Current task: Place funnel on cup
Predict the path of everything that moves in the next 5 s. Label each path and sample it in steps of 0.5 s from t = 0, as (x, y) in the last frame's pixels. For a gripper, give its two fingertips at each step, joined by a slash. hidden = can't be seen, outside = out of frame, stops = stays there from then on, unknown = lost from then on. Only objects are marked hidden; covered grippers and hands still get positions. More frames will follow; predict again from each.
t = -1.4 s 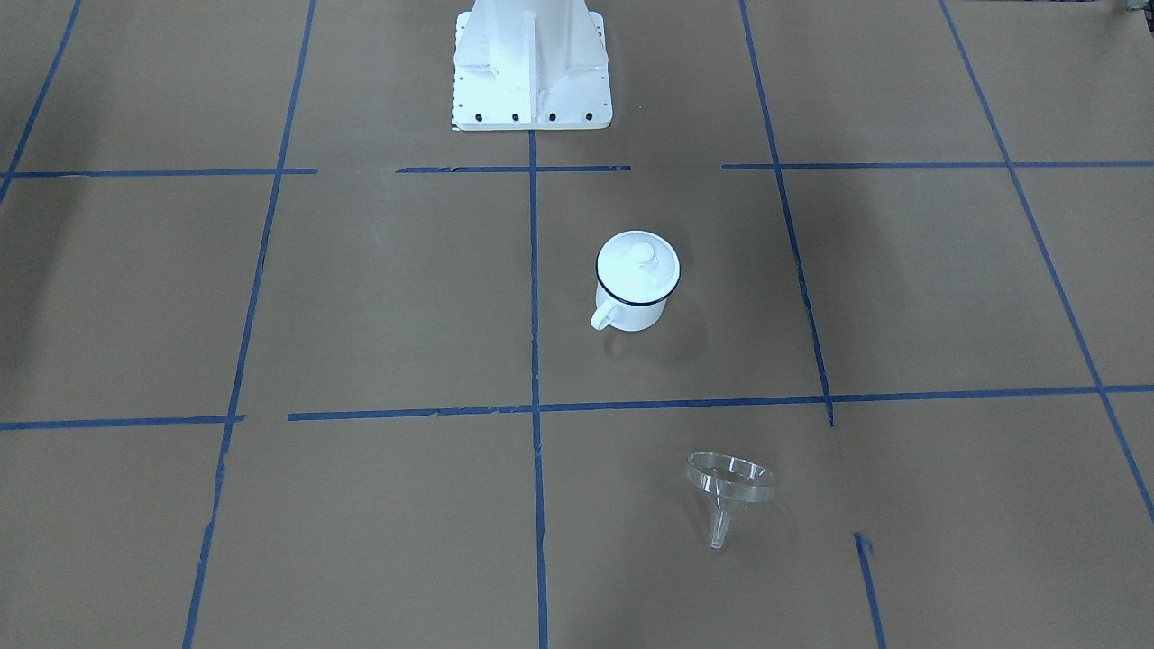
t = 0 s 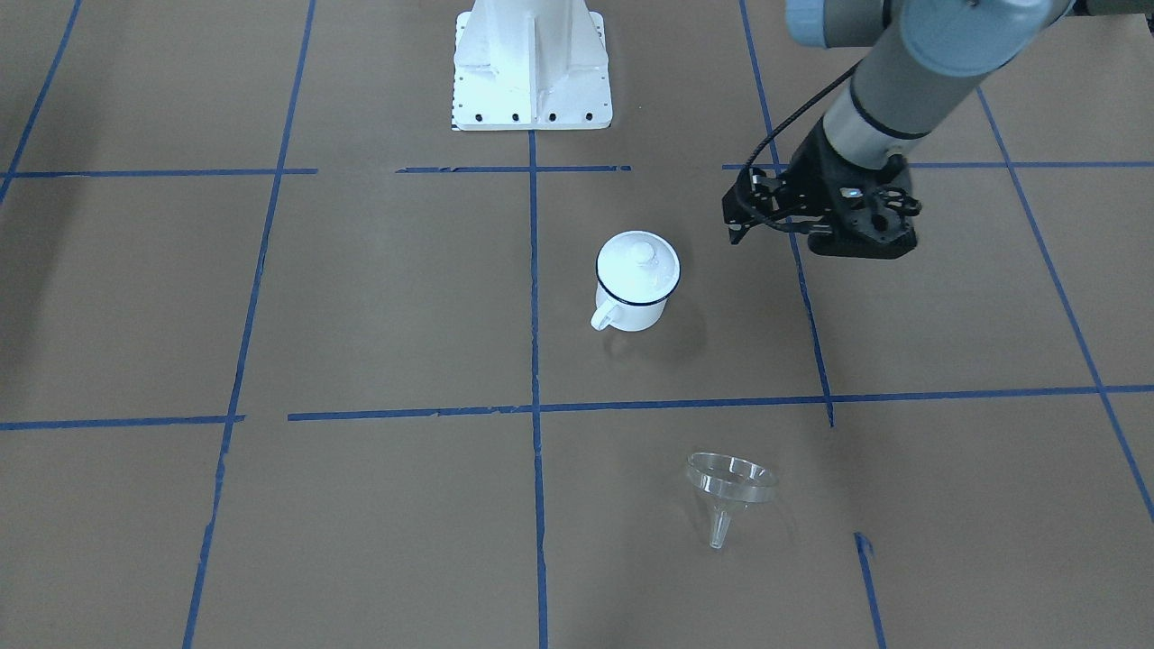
white round lid: (638, 265) (638, 265) (638, 265) (638, 265) (638, 265) (638, 265) (639, 266) (641, 267) (644, 269) (678, 278) (715, 287)
robot's left gripper: (806, 244)/(733, 239) (711, 232)/(642, 236) (669, 233)/(609, 237) (659, 238)/(613, 240) (658, 244)/(620, 247) (662, 252)/(623, 254) (661, 257)/(622, 260) (657, 259)/(625, 261) (661, 255)/(635, 257) (690, 238)/(663, 240) (759, 257)/(732, 259)

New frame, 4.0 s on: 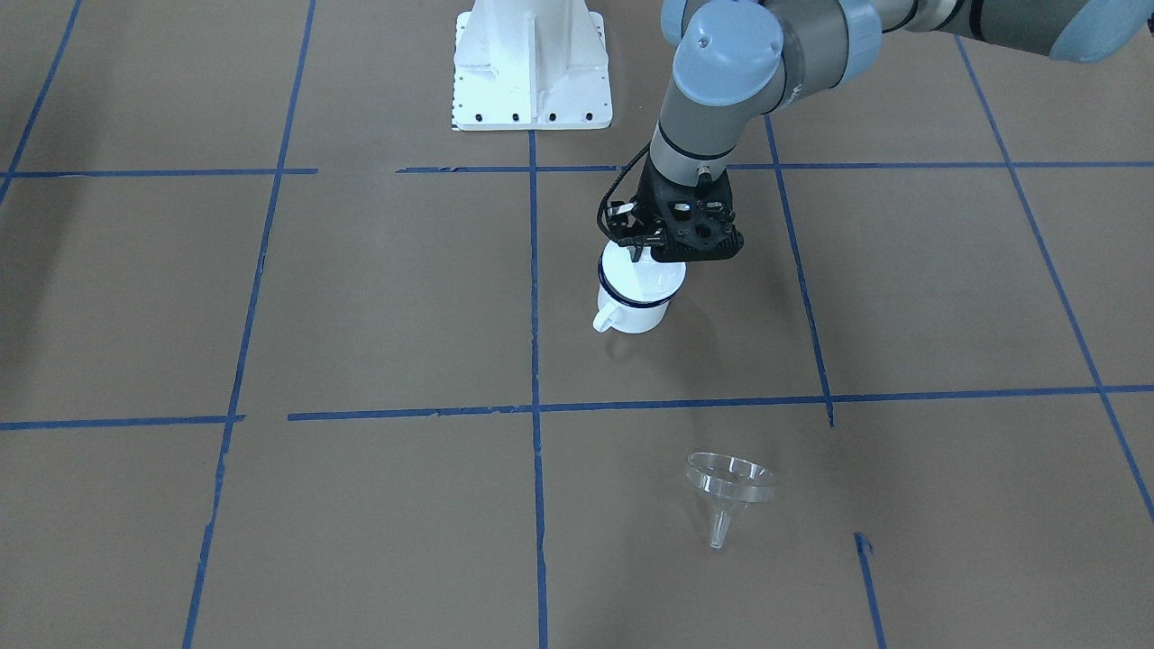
white round lid: (644, 269) (680, 278) (717, 287) (754, 297) (764, 321) (768, 333) (768, 335) (768, 337) hidden hidden hidden
robot's left gripper: (661, 254)/(636, 255) (694, 239)/(666, 241) (761, 259)/(734, 260) (773, 295)/(748, 298) (784, 316)/(760, 318) (789, 324)/(760, 327) (809, 309)/(746, 318) (809, 332)/(759, 362) (793, 400)/(767, 447) (732, 429)/(711, 476) (715, 450)/(693, 497)

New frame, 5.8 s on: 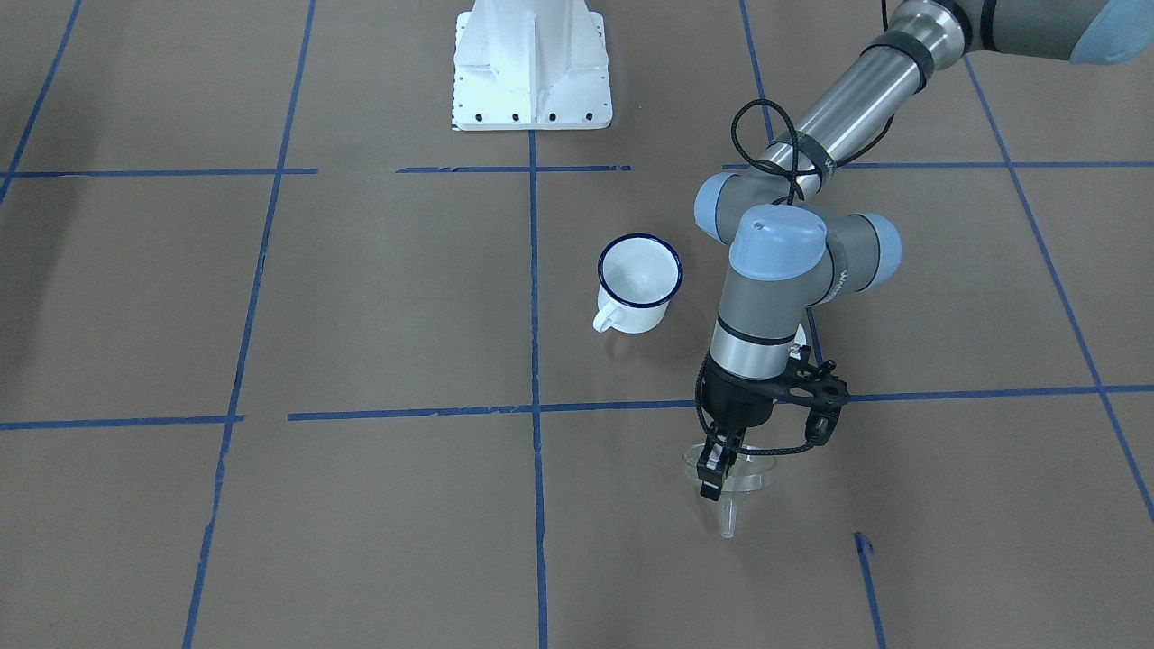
clear plastic funnel: (728, 476) (748, 414) (730, 353) (708, 292) (685, 238) (655, 238) (649, 244) (644, 251) stops
robot's left gripper: (712, 492)/(709, 498) (729, 426)/(727, 429) (721, 303)/(717, 306) (664, 250)/(658, 252) (625, 233)/(619, 234) (613, 240)/(608, 241) (612, 244)/(605, 245) (645, 238)/(581, 245) (694, 242)/(618, 249) (922, 273)/(834, 276) outside/(1124, 267)

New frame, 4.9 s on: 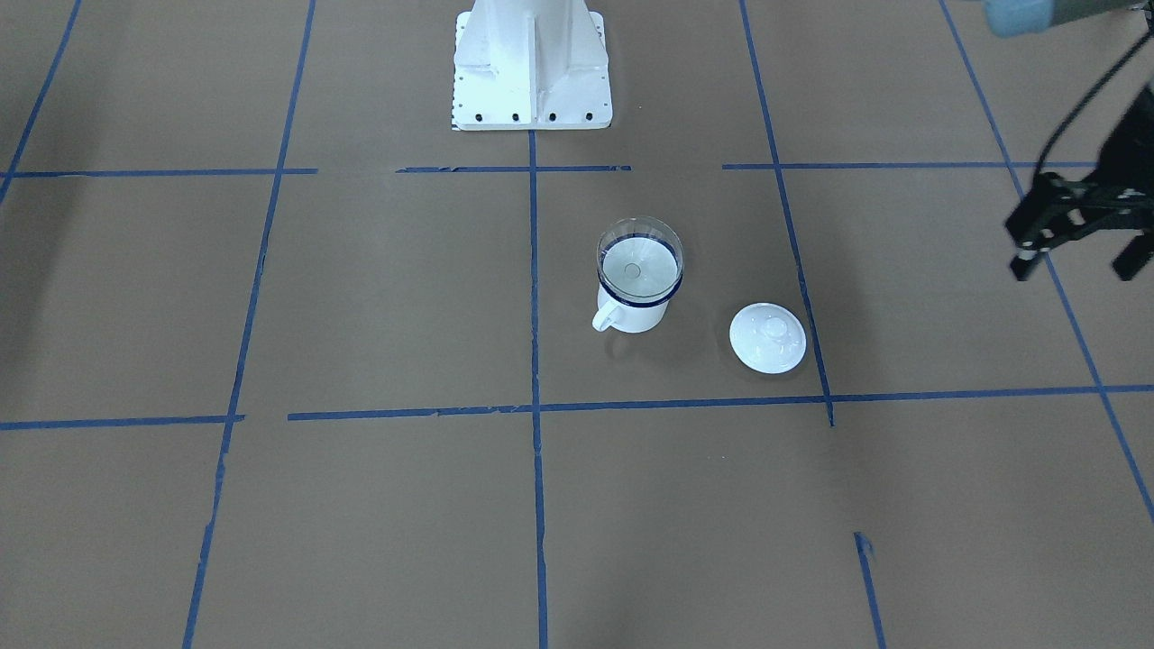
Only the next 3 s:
robot's left gripper: (1141, 275)/(1045, 275) outside outside outside outside stops

